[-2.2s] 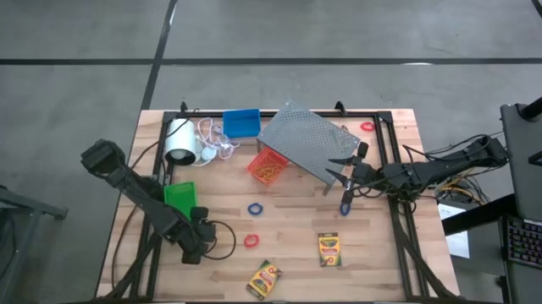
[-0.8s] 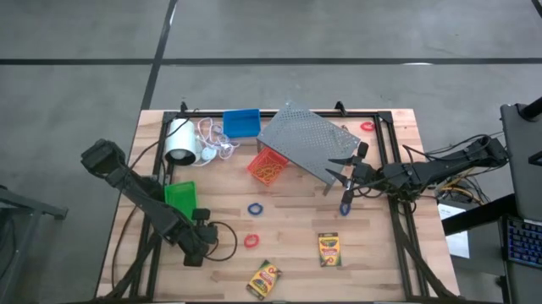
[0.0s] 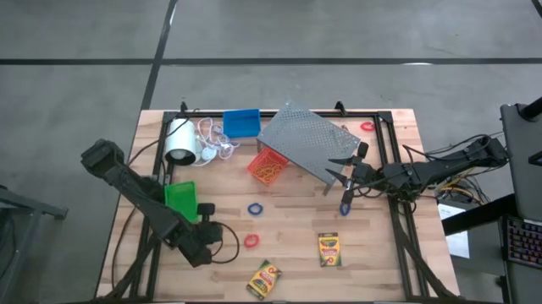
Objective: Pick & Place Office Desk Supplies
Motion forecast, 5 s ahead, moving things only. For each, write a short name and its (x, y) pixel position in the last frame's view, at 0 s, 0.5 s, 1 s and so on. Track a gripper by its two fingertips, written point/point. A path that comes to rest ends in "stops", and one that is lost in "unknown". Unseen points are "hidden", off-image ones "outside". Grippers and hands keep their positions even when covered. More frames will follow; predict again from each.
tan rubber band: (215, 244) hidden (246, 208) (263, 175) (272, 163) (272, 162) (270, 162) (271, 166) stops
robot's left gripper: (222, 231)/(222, 231) (230, 218)/(230, 218) (245, 197)/(245, 197) (261, 171)/(261, 171) (267, 160)/(267, 160) (267, 160)/(267, 160) (264, 161)/(264, 161) (268, 165)/(268, 165) (265, 162)/(266, 164) (265, 161)/(268, 168) (261, 156)/(265, 166)

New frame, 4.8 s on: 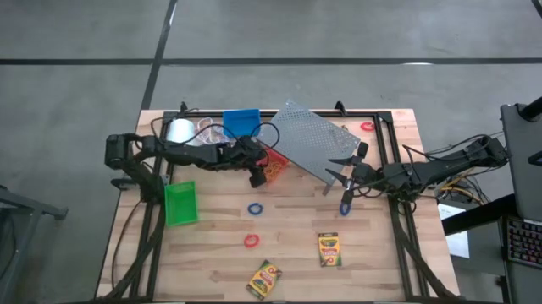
robot's left gripper: (264, 156)/(267, 165) (262, 158)/(265, 169) (250, 170)/(253, 181) (243, 175)/(247, 187) (242, 181)/(245, 193) (240, 190)/(243, 202) (240, 222)/(241, 236) (242, 250)/(244, 264) (245, 281)/(245, 295) (246, 294)/outside (249, 291)/(247, 302)

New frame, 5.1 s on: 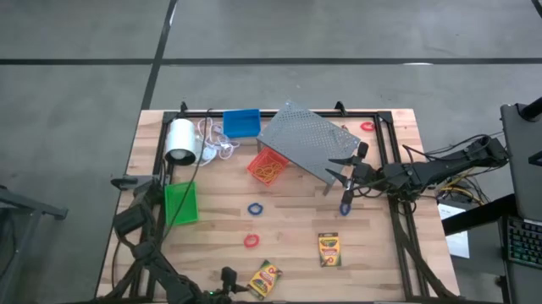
robot's left gripper: (250, 290)/(248, 302) (253, 284)/(251, 296) (253, 286)/(251, 294) (251, 282)/(250, 289) (250, 277)/(249, 283) (251, 289)/(249, 295) (252, 284)/(250, 291) (256, 273)/(254, 280) (256, 274)/(254, 280) stops

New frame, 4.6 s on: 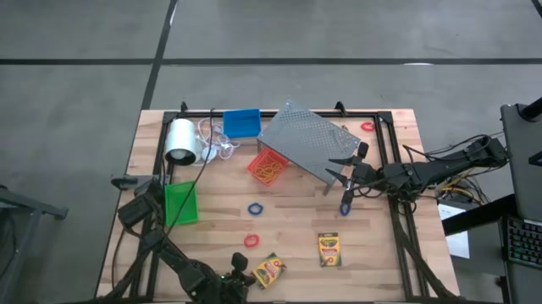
yellow crayon box: (268, 271) (268, 269) (266, 269) (260, 263) (254, 245) (247, 213) (224, 194) (198, 195) (186, 203) (177, 214) (171, 213)
green plastic bin: (181, 203) (181, 203) (181, 203) (181, 203) (181, 203) (181, 203) (181, 203) (181, 203) (181, 203) (181, 201) (180, 191)
robot's left gripper: (255, 278)/(254, 278) (254, 278)/(254, 278) (253, 278)/(253, 278) (248, 267)/(248, 267) (243, 242)/(243, 242) (238, 211)/(238, 211) (217, 194)/(217, 194) (193, 198)/(193, 198) (185, 205)/(185, 205) (176, 213)/(176, 213) (168, 207)/(168, 207)

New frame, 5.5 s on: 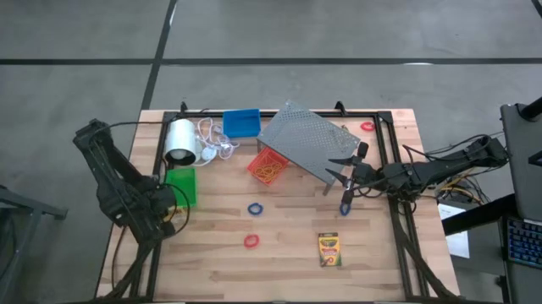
yellow crayon box: (170, 213) (179, 203) (183, 198) (183, 195) (178, 198) (174, 200) (174, 202) stops
robot's left gripper: (169, 210)/(169, 210) (174, 203)/(174, 203) (179, 191)/(179, 191) (174, 191)/(174, 191) (169, 195)/(169, 195) (168, 197)/(168, 197) (171, 201)/(171, 201) (170, 199)/(171, 203) (173, 204)/(174, 210) (186, 194)/(189, 200) (210, 175)/(217, 183)

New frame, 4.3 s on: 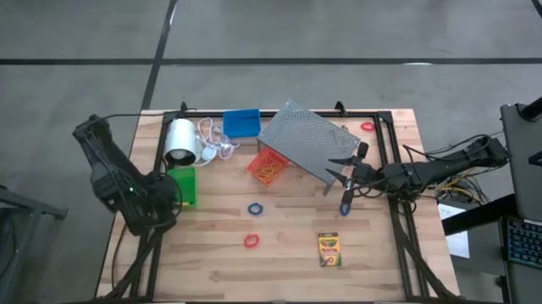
robot's left gripper: (180, 199)/(182, 205) (199, 185)/(205, 191) (226, 161)/(231, 172) (233, 156)/(237, 167) (239, 162)/(242, 173) (243, 162)/(246, 173) (250, 154)/(252, 165) (248, 129)/(251, 140) (251, 123)/(253, 134) stops
robot's right gripper: (325, 168)/(328, 161) (325, 168)/(328, 161) (325, 168)/(328, 161) (325, 168)/(328, 161) (325, 168)/(328, 161) (325, 168)/(328, 161) (325, 168)/(328, 161) (325, 169)/(327, 161) (324, 172)/(326, 164) (340, 134)/(345, 128) (346, 108)/(353, 106)

